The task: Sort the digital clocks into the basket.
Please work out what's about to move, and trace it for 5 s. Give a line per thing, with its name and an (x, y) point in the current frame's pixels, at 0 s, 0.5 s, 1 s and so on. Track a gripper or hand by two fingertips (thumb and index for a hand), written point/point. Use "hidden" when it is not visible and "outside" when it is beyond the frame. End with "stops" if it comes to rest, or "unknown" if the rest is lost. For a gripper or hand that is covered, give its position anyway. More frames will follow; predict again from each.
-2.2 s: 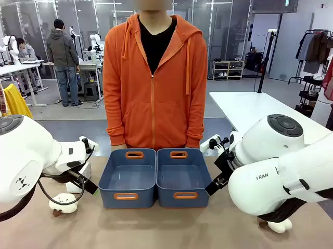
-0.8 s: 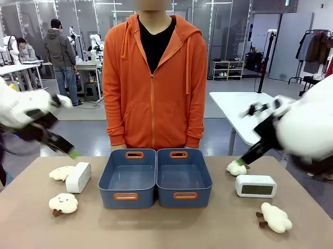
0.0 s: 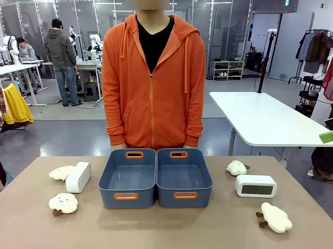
white cloud plush toy: (63, 173) (63, 173) (63, 173) (70, 167) (78, 151) (125, 139) (171, 161) (181, 177) stops
hand on the left: (125, 157)/(120, 164) (96, 158)/(86, 165) (67, 159)/(53, 165) (81, 162)/(69, 171) (85, 147)/(73, 158) (129, 130)/(127, 142) (179, 157)/(177, 165) (178, 173)/(172, 179) (155, 163)/(149, 169) (140, 157)/(135, 163) outside
hand on the right: (185, 157)/(188, 164) (183, 156)/(187, 163) (182, 155)/(185, 162) (184, 156)/(187, 162) (190, 156)/(194, 163) (199, 155)/(203, 161) (207, 154)/(211, 158) (206, 152)/(211, 155) (199, 150)/(204, 153) stops
robot's right gripper: (325, 126)/(320, 138) (326, 126)/(320, 137) (327, 125)/(321, 137) (327, 125)/(321, 137) (326, 125)/(321, 138) (326, 125)/(321, 138) (326, 126)/(321, 138) (322, 132)/(321, 148) (291, 145)/(309, 167) (263, 164)/(276, 183) (253, 172)/(262, 191)

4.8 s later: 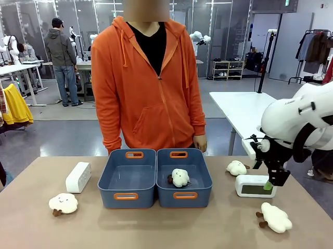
white digital clock: (256, 186) (256, 186) (256, 186) (260, 184) (283, 172) hidden hidden (332, 152) (254, 135) (175, 145) (129, 158)
white cloud plush toy: (237, 168) (237, 168) (237, 168) (235, 167) (226, 163) (195, 158) (178, 177) (178, 174) (165, 175) stops
hand on the left: outside (134, 157)/(130, 164) (139, 154)/(134, 161) (143, 152)/(138, 157) (140, 150)/(136, 156) (140, 150)/(135, 157) (138, 150)/(134, 157) (134, 155)/(129, 162) outside outside outside
hand on the right: (196, 147)/(200, 152) (199, 150)/(204, 155) (213, 153)/(220, 158) (222, 157)/(233, 163) (218, 160)/(227, 169) (186, 155)/(193, 162) (167, 182)/(178, 186) (176, 142)/(181, 150) (207, 140)/(211, 144) (202, 143)/(205, 148) (205, 148)/(207, 152)
robot's right gripper: (256, 171)/(266, 189) (251, 174)/(260, 192) (250, 181)/(254, 191) (249, 186)/(251, 191) (276, 169)/(281, 178) outside outside outside (235, 129)/(241, 141) (159, 141)/(163, 152) (118, 154)/(119, 166)

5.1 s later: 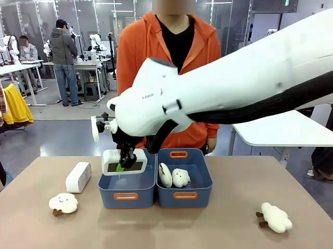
white digital clock: (124, 162) (126, 171) (130, 176) (129, 181) stops
white cloud plush toy: (63, 204) (63, 204) (63, 204) (63, 204) (63, 204) (63, 204) (63, 204) (64, 204) (64, 205) (60, 196) (70, 165)
hand on the left: outside outside outside outside outside (95, 157)/(86, 164) (87, 175)/(64, 192) (81, 191)/(50, 216) (78, 198)/(65, 223) (72, 188)/(60, 208) (83, 160)/(69, 175)
hand on the right: (206, 149)/(208, 153) (212, 156)/(216, 160) (213, 160)/(218, 165) (205, 161)/(210, 167) (192, 159)/(196, 165) (184, 156)/(187, 162) (181, 152)/(184, 157) (178, 148)/(182, 153) (179, 147)/(182, 151) (184, 148)/(187, 153) (194, 150)/(197, 155)
robot's right gripper: (117, 159)/(118, 170) (119, 167)/(119, 177) (124, 168)/(125, 183) (126, 164)/(126, 181) (126, 166)/(125, 183) (126, 165)/(125, 183) (148, 138)/(147, 156) (217, 134)/(217, 150) (288, 156)/(284, 163) (305, 161)/(302, 164) (303, 161)/(300, 164)

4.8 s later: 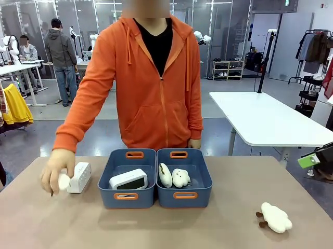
white digital clock: (79, 177) (79, 177) (79, 177) (79, 177) (79, 177) (79, 177) (79, 177) (76, 178) (76, 163) (104, 150) (122, 157)
white cloud plush toy: (57, 182) (90, 139) (182, 157) (190, 168) stops
white cloud plush toy: (275, 218) (275, 218) (275, 218) (275, 218) (275, 218) (275, 218) (275, 218) (275, 218) (275, 218) (270, 214) (243, 167)
hand on the left: (71, 177)/(56, 193) (102, 134)/(89, 148) (191, 161)/(183, 166) (198, 158)/(188, 165) (166, 143)/(161, 151) (138, 155)/(134, 162) (141, 155)/(136, 161) (147, 150)/(142, 156) (152, 145)/(149, 150) (154, 143)/(151, 147) (147, 146)/(143, 152)
hand on the right: (188, 149)/(192, 154) (202, 152)/(205, 156) (213, 154)/(217, 157) (208, 151)/(210, 155) (202, 149)/(205, 154) (202, 150)/(205, 155) (203, 151)/(206, 155) (232, 157)/(238, 163) (257, 188)/(276, 197) (258, 203)/(271, 217) (235, 160)/(243, 173)
robot's left gripper: outside outside (2, 133)/outside (40, 158)/(16, 155) (67, 164)/(42, 162) (85, 170)/(64, 168) (85, 177)/(65, 176) (81, 184)/(74, 183) (86, 172)/(75, 171) (110, 150)/(103, 145) (129, 167)/(122, 162)

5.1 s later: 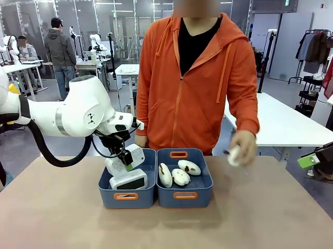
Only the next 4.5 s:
white digital clock: (125, 160) (127, 160) (133, 169) stops
white cloud plush toy: (237, 155) (189, 167) (190, 176) (193, 177) (198, 177) stops
hand on the left: (146, 147)/(142, 153) (138, 148)/(134, 154) outside outside outside (126, 156)/(121, 163) (133, 154)/(129, 161) (143, 152)/(138, 158) (147, 151)/(142, 158) (140, 152)/(135, 159)
hand on the right: (229, 149)/(237, 161) (181, 159)/(182, 168) (171, 168)/(179, 178) (180, 157)/(186, 165) (193, 142)/(196, 147) (199, 144)/(201, 148) (202, 155)/(205, 161) (203, 156)/(206, 162) (205, 157)/(209, 163) (199, 158)/(202, 164)
robot's left gripper: (130, 167)/(123, 162) (132, 165)/(124, 157) (134, 165)/(123, 154) (132, 164)/(121, 153) (133, 165)/(122, 154) (121, 157)/(112, 146) (66, 135)/(60, 125) (39, 150)/(30, 140) stops

